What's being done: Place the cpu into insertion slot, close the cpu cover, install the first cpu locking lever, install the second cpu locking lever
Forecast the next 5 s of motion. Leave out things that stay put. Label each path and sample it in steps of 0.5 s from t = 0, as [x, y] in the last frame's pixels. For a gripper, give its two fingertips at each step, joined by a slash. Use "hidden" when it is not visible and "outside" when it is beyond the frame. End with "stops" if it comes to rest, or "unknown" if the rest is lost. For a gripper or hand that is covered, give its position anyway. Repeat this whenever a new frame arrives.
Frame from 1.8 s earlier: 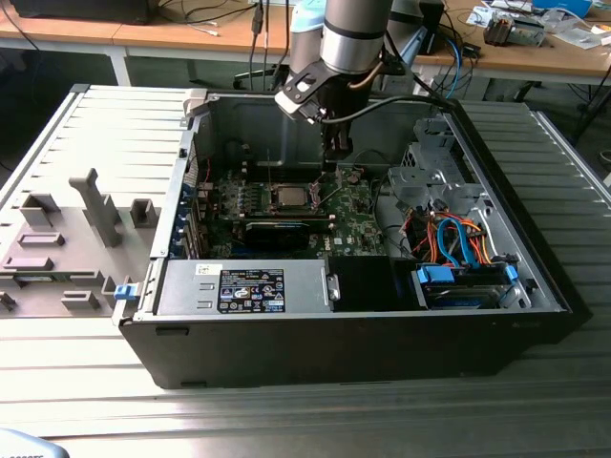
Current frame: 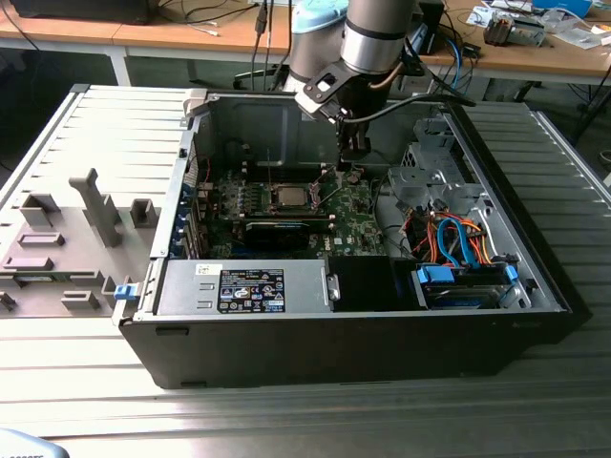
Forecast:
gripper: [341, 171]/[341, 171] [345, 171]/[345, 171] [348, 171]/[348, 171] [350, 171]/[350, 171] [352, 171]/[352, 171] [355, 171]/[355, 171] [354, 173]/[354, 173] [353, 174]/[353, 174] stops

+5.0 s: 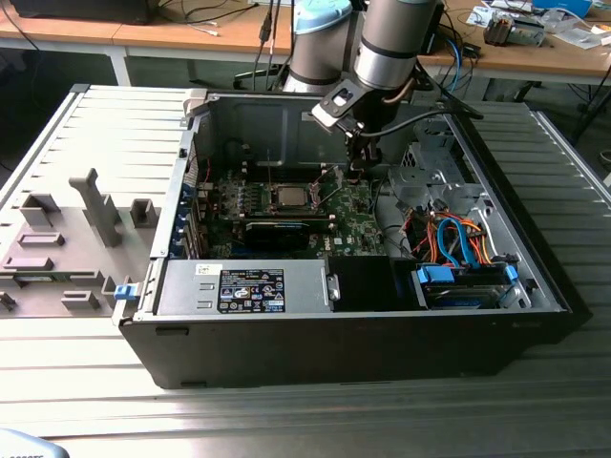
metal CPU socket cover: [327, 185] [326, 184] [324, 184] [323, 183] [322, 183] [320, 182] [319, 182] [317, 182] [315, 181] [314, 181] [300, 191]
gripper: [351, 178]/[351, 178] [347, 178]/[347, 178] [344, 178]/[344, 178] [341, 178]/[341, 178] [339, 178]/[339, 178] [336, 178]/[336, 178] [334, 178]/[334, 178] [331, 178]/[331, 178] [328, 178]/[328, 178] [325, 178]/[325, 178] [320, 178]/[320, 178]

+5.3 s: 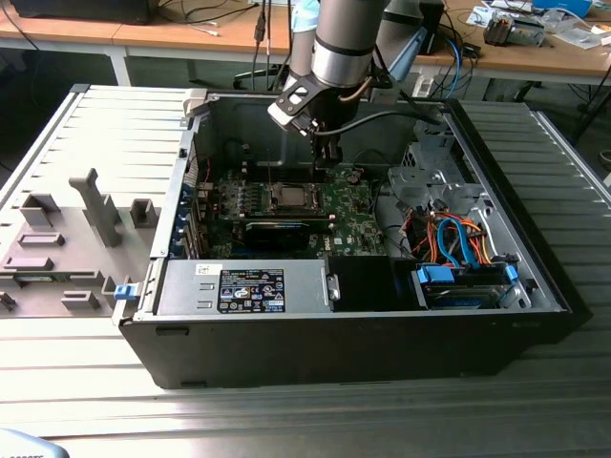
gripper: [318, 178]/[318, 178] [314, 178]/[314, 178] [309, 178]/[309, 178] [304, 178]/[304, 178] [301, 178]/[301, 178] [297, 178]/[297, 178] [294, 178]/[294, 178] [291, 178]/[291, 178] [287, 178]/[287, 178] [284, 178]/[284, 178] [282, 178]/[282, 178]

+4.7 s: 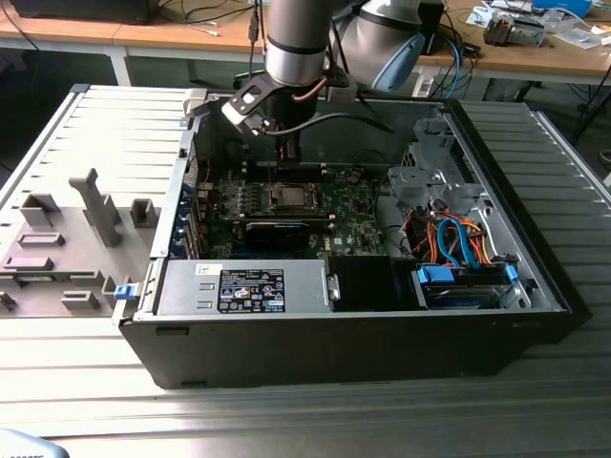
gripper: [283, 178]/[283, 178] [281, 178]/[281, 178] [279, 178]/[279, 178] [278, 178]/[278, 178] [275, 178]/[275, 178] [274, 178]/[273, 178] [272, 179]/[272, 178] [270, 179]/[270, 178] [268, 179]/[268, 178] stops

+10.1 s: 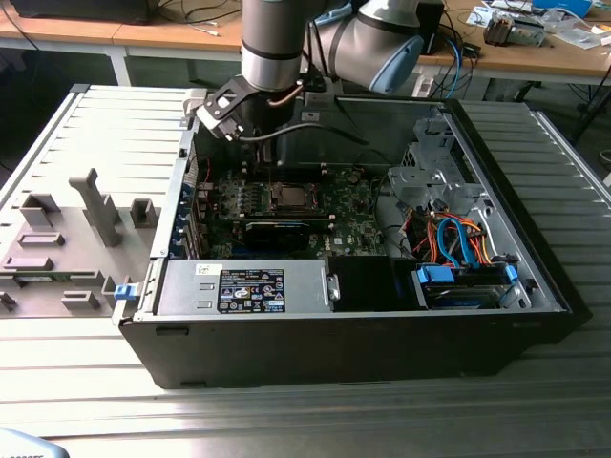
gripper: [263, 180]/[263, 180] [274, 182]/[274, 181] [282, 186]/[282, 186] [283, 192]/[283, 192] [284, 195]/[284, 195] [284, 198]/[284, 197] [285, 198]/[284, 197] [289, 197]/[289, 197] [289, 193]/[289, 192] stops

